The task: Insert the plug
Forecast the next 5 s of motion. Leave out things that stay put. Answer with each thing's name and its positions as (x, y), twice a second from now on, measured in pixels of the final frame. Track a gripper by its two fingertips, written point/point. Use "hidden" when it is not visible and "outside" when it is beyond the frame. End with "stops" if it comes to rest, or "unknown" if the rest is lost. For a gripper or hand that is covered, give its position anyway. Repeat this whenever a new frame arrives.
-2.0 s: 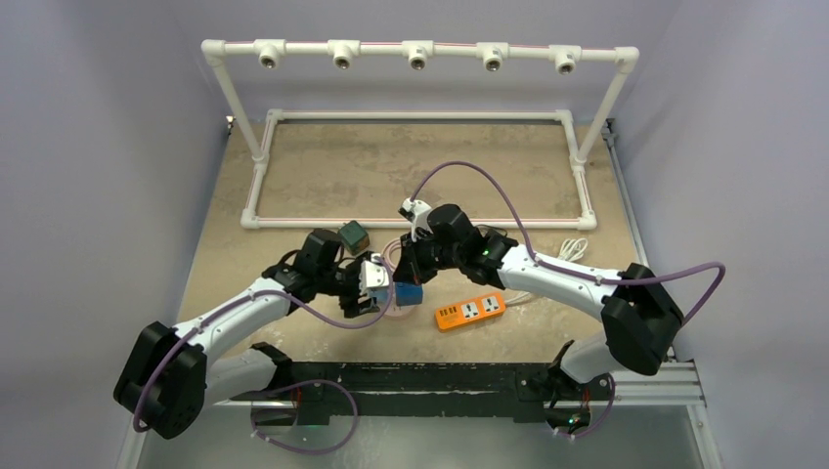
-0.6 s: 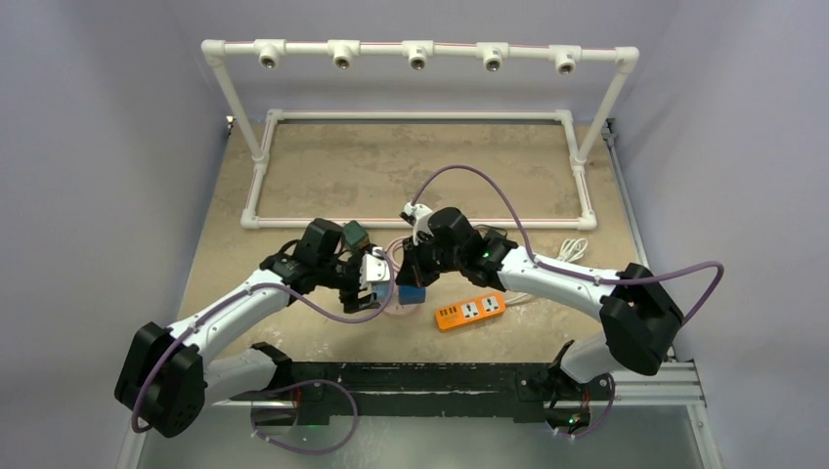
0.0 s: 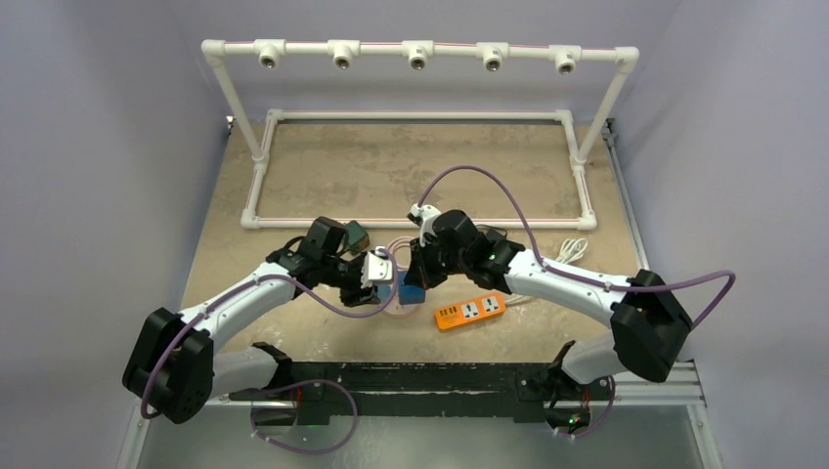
blue cube adapter: (412, 290) (413, 289) (414, 287) (414, 287) (414, 286) (416, 285) (416, 285) (417, 284) (419, 284) stops
small light blue plug: (385, 293) (388, 290) (390, 287) (391, 286) (391, 285) (391, 282) (391, 279) (392, 277) (395, 277) hidden (403, 281)
round pink socket: (399, 297) (401, 295) (403, 294) (403, 293) (403, 293) (404, 292) (404, 291) (405, 290) (406, 289) (415, 286) (414, 286)
robot's left gripper: (381, 286)/(381, 301) (387, 283)/(386, 297) (392, 282)/(391, 297) (394, 281)/(393, 295) (395, 279)/(394, 293) stops
robot's right gripper: (405, 281)/(405, 281) (409, 284)/(409, 284) (408, 284)/(408, 284) (411, 283)/(411, 283) (397, 282)/(397, 282) (391, 278)/(391, 278) (395, 282)/(395, 282) (395, 279)/(395, 279) (396, 277)/(396, 277) (400, 278)/(407, 275) (418, 265)/(435, 260)

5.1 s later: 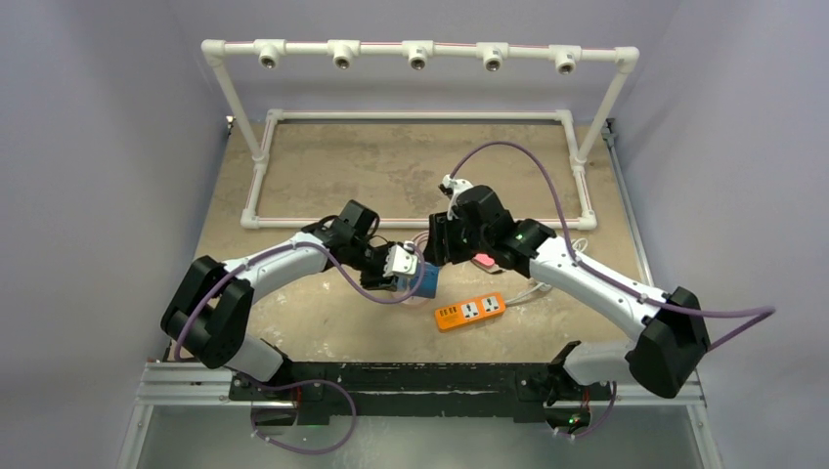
blue cube adapter: (424, 281) (424, 281) (422, 281) (423, 281) (424, 281) (424, 281) (412, 279) (407, 280) (407, 281) (398, 281) (376, 298)
small light blue plug: (403, 281) (403, 281) hidden hidden (403, 281) (403, 281) (391, 274) (387, 273) (387, 273) (378, 272) (356, 289)
round pink socket: (413, 286) (413, 286) (413, 286) (413, 286) (413, 286) (412, 286) (400, 284) (396, 284) (396, 285) (388, 285) (367, 302)
robot's left gripper: (398, 277)/(395, 291) (400, 277)/(397, 291) (404, 277)/(401, 291) (402, 280)/(399, 293) (402, 277)/(398, 297) (380, 280)/(377, 313) (378, 229)/(385, 267) (380, 236)/(391, 270) (424, 251)/(430, 284) (416, 271)/(417, 298) (386, 286)/(385, 322)
robot's right gripper: (423, 257)/(438, 253) (440, 266)/(440, 266) (438, 270)/(438, 270) (438, 268)/(438, 268) (438, 268)/(438, 268) (439, 273)/(439, 273) (419, 296)/(419, 296) (429, 267)/(442, 265) (471, 277)/(493, 280) (475, 263)/(496, 266) (468, 254)/(489, 256)

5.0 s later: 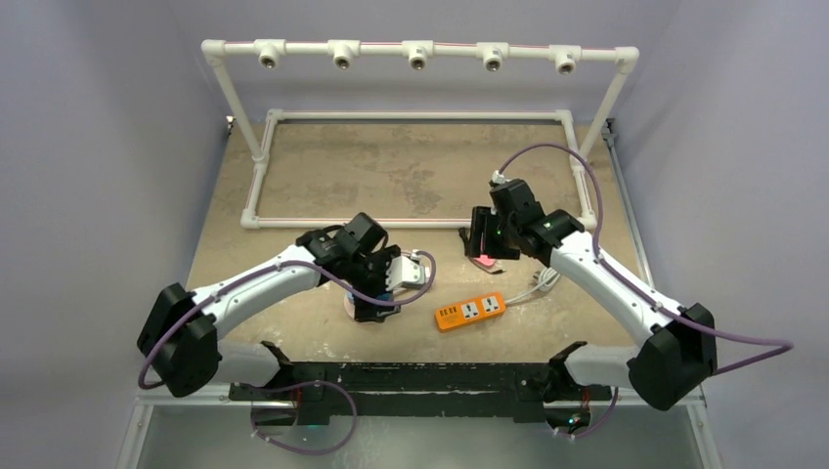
dark green cube adapter: hidden (354, 236) (354, 236) (354, 236) (356, 246) (362, 252) (363, 253) (363, 253) (347, 231) (332, 224) (327, 228)
robot's left gripper: (385, 284)/(385, 320) (323, 207)/(346, 237) (293, 201)/(321, 218) (292, 196)/(320, 214) (294, 186)/(319, 210) (304, 192)/(317, 233) (307, 202)/(320, 241) (308, 202)/(321, 241) (310, 203)/(318, 244) (316, 197)/(313, 236) (328, 220)/(322, 257)
robot's right gripper: (466, 252)/(488, 254) (372, 230)/(404, 221) (345, 243)/(375, 226) (343, 239)/(361, 228) (344, 239)/(361, 229) (359, 200)/(381, 189) (361, 260)/(379, 238) (359, 268)/(371, 250) (351, 251)/(365, 236) (333, 231)/(345, 219) (332, 241)/(344, 231)

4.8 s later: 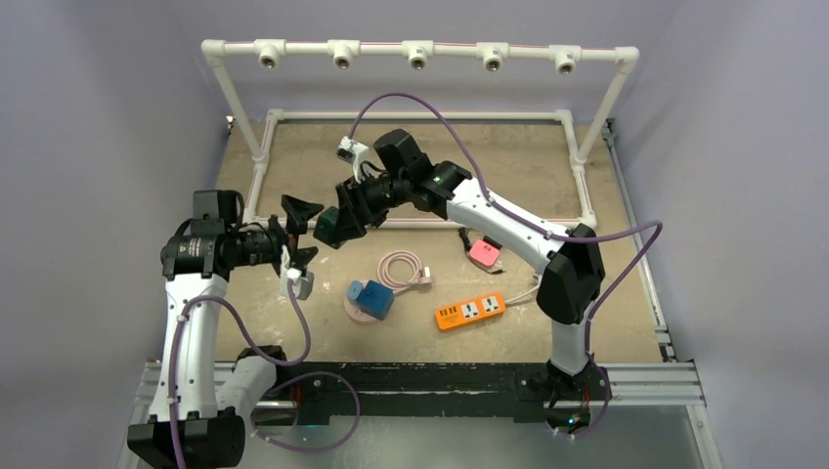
dark green cube adapter: (329, 227) (323, 231) (339, 221) (356, 224) (363, 229) (363, 227) (353, 215) (340, 201) (335, 196) (341, 203) (406, 243)
robot's left gripper: (325, 210)/(320, 249) (336, 228)/(329, 254) (339, 219)/(336, 243) (354, 211)/(355, 235) (362, 218)/(361, 241) (362, 215)/(361, 239) (358, 197)/(360, 242) (341, 181)/(353, 230) (339, 183)/(347, 208) (340, 188)/(349, 216) (346, 196)/(356, 237)
robot's right gripper: (332, 239)/(344, 229) (328, 243)/(339, 235) (338, 244)/(354, 230) (396, 251)/(404, 211) (383, 244)/(387, 201) (363, 257)/(364, 217) (363, 237)/(369, 214) (347, 193)/(362, 180) (327, 200)/(344, 189) (329, 200)/(346, 191) (409, 242)/(431, 233)

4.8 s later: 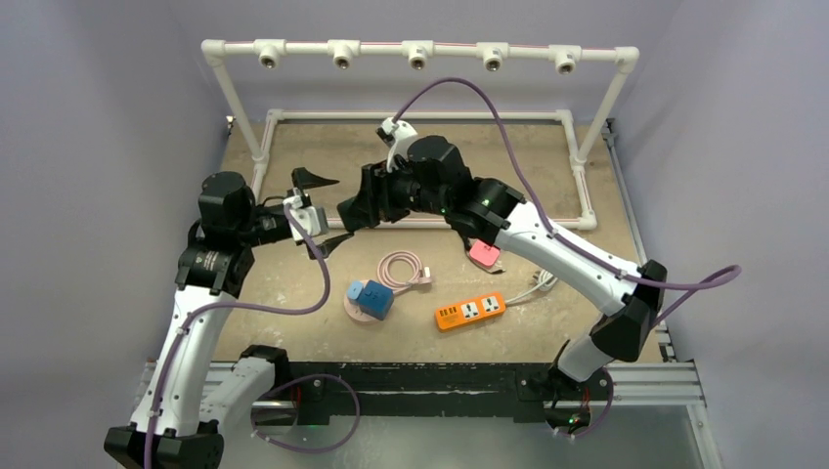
dark green cube adapter: (355, 214) (462, 275) (484, 287) (484, 314) (472, 318) (470, 295) (478, 277) (486, 278) stops
orange power strip: (470, 311) (470, 311) (470, 311) (470, 312) (467, 302) (465, 290) stops
robot's left gripper: (341, 185)/(354, 231) (344, 202)/(356, 241) (344, 207)/(355, 247) (344, 208)/(354, 249) stops
robot's right gripper: (350, 210)/(369, 201) (455, 276)/(478, 270) (470, 282)/(493, 277) (467, 308)/(490, 304) (464, 327)/(486, 323) (442, 295)/(464, 290) (472, 266)/(496, 267) (475, 273)/(499, 275) (475, 275)/(499, 277) stops

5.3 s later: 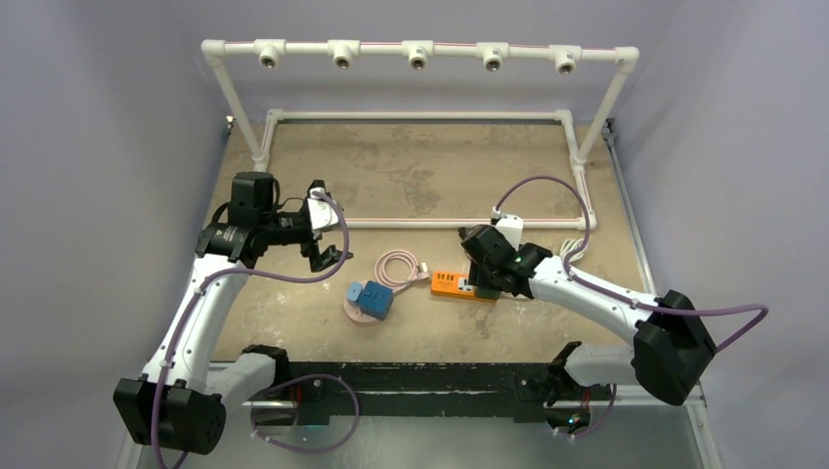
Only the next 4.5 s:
dark green cube adapter: (487, 285) (486, 285) (479, 297) stops
orange power strip: (465, 286) (464, 286) (455, 302) (452, 308) stops
black power adapter with cord: hidden hidden hidden hidden (495, 238) (495, 238) (495, 240) (494, 237) (473, 214) (392, 188)
robot's left gripper: (346, 213)/(354, 254) (346, 210)/(354, 251) (347, 209)/(355, 250) (347, 208)/(355, 250) (347, 207)/(355, 248) (346, 205)/(355, 247) (345, 203)/(354, 245) (344, 202)/(354, 245) (345, 190)/(356, 234) (350, 168)/(361, 214)
robot's right gripper: (476, 279)/(498, 283) (473, 282)/(496, 284) (463, 298)/(486, 298) (454, 286)/(493, 286) (482, 225)/(518, 233) (485, 220)/(507, 227) (486, 227)/(505, 234) (488, 236)/(506, 242) (466, 207)/(483, 209) (386, 188)/(399, 174)

